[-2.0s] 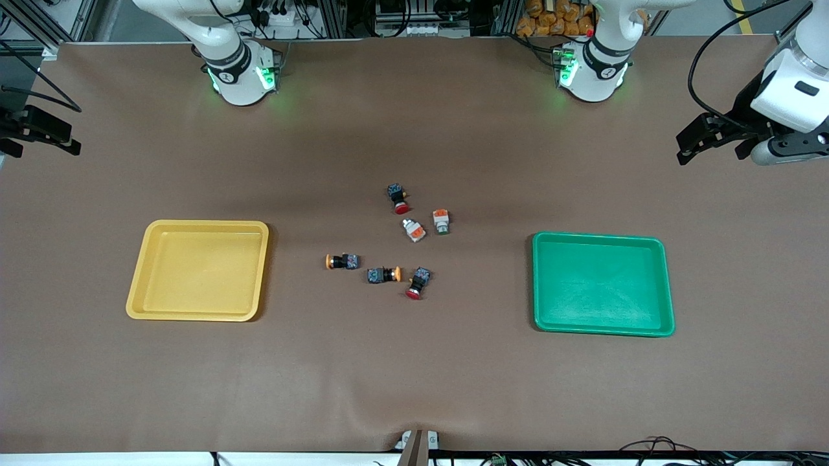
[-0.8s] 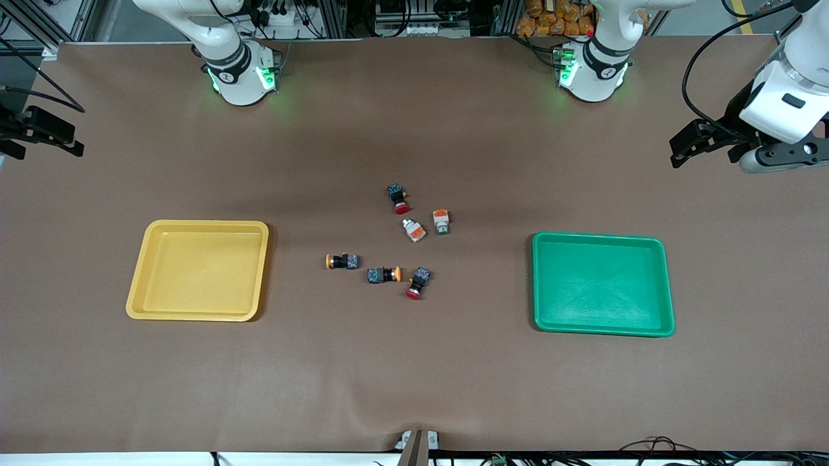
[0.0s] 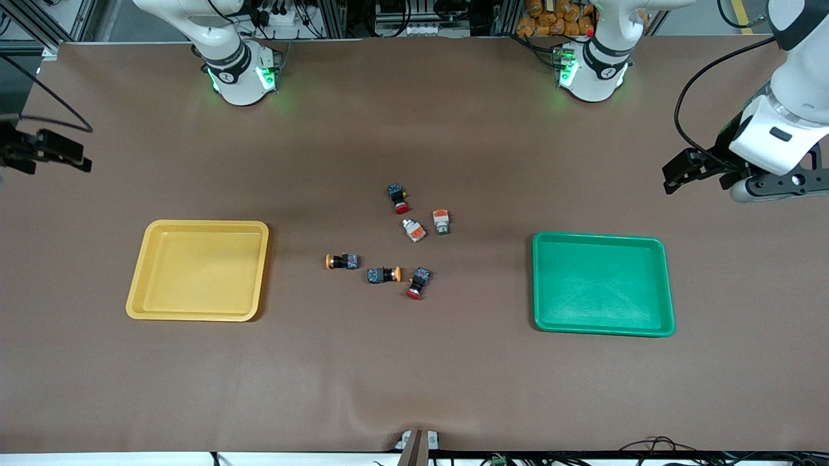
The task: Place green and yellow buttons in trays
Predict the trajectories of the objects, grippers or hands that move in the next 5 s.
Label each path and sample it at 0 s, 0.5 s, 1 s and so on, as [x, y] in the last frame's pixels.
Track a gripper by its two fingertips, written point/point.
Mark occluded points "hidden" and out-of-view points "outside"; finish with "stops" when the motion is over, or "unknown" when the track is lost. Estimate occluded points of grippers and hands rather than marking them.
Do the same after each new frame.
yellow button with black body: [342, 261] [342, 261] [342, 261] [342, 261] [342, 261] [342, 261] [342, 261] [320, 254] [283, 248] [211, 251] [188, 254]
robot's left gripper: [669, 191]/[720, 186] [652, 198]/[702, 195] [587, 224]/[631, 216] [546, 226]/[587, 218] [468, 214]/[503, 204] [429, 211]/[461, 203] [425, 214]/[455, 207] [430, 221]/[445, 218] [464, 254]/[479, 251] [555, 271]/[570, 268] [601, 278]/[617, 275]
robot's right gripper: [37, 170]/[89, 167] [57, 202]/[102, 203] [74, 202]/[115, 213] [194, 235]/[222, 263] [267, 248]/[278, 284] [320, 254]/[324, 288] [336, 246]/[339, 280] [338, 256]/[340, 267] [272, 242]/[279, 253] [185, 251]/[194, 259] [181, 254]/[193, 265]

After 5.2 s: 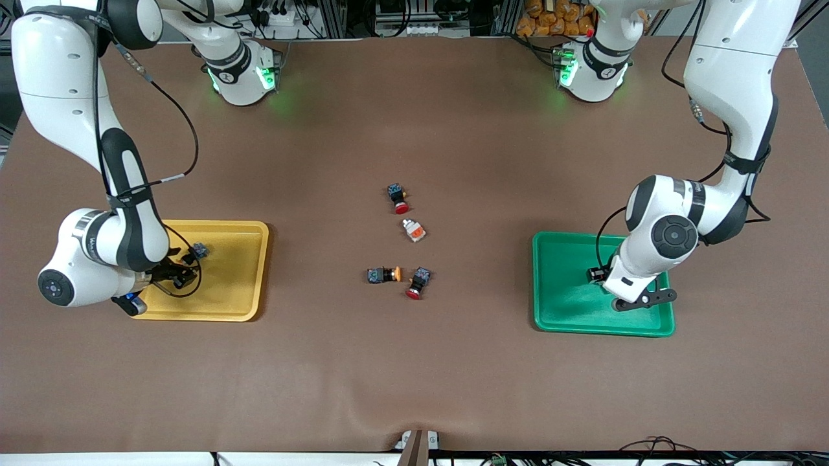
yellow button with black body: [383, 274] [383, 274] [383, 274] [383, 274] [383, 274] [383, 274] [383, 274] [383, 274] [383, 274] [380, 275] [341, 270]
robot's left gripper: [596, 280]/[620, 274] [555, 289]/[591, 282] [460, 271]/[493, 259] [440, 257]/[470, 241] [413, 238]/[440, 221] [402, 236]/[426, 219] [410, 239]/[421, 231] [480, 265]/[494, 258] [546, 268]/[561, 261] [577, 273]/[591, 268] [575, 284]/[600, 276]
robot's right gripper: [179, 252]/[196, 268] [180, 243]/[204, 268] [247, 239]/[266, 270] [286, 244]/[298, 278] [293, 247]/[303, 282] [294, 247]/[304, 282] [306, 253]/[313, 289] [348, 261]/[348, 297] [371, 253]/[371, 287] [379, 267]/[379, 285] [337, 259]/[341, 274]

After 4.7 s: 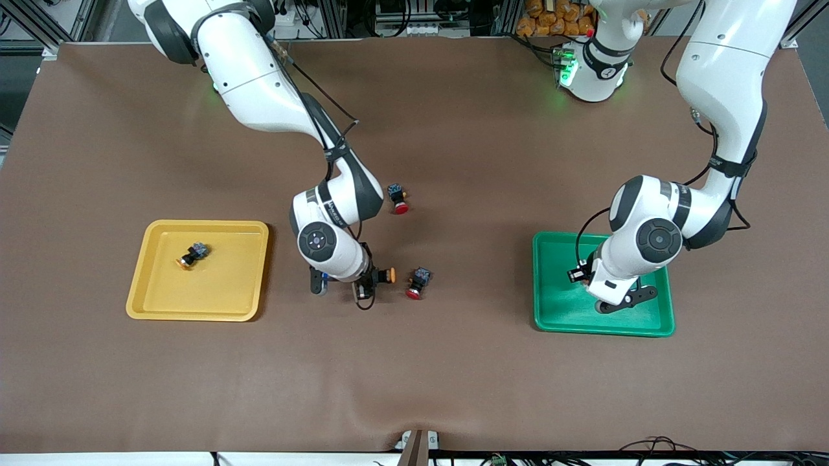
yellow button with black body: [378, 276] [314, 266] [258, 258] [231, 254] stops
robot's left gripper: [577, 277]/[591, 272] [586, 289]/[622, 277] [637, 258]/[683, 244] [661, 237]/[712, 227] [673, 228]/[725, 218] [678, 226]/[731, 216] [689, 226]/[741, 215] [688, 221]/[740, 210] [686, 216]/[739, 205] [690, 210]/[744, 201] [696, 194]/[750, 187]
robot's right gripper: [372, 270]/[373, 284] [301, 258]/[309, 272] [248, 258]/[259, 268] [220, 253]/[233, 262] [206, 246]/[236, 265] [159, 250]/[194, 268] [116, 262]/[153, 280] [65, 213]/[111, 223] [4, 150]/[63, 144] [40, 145]/[94, 138] [33, 139]/[87, 128]

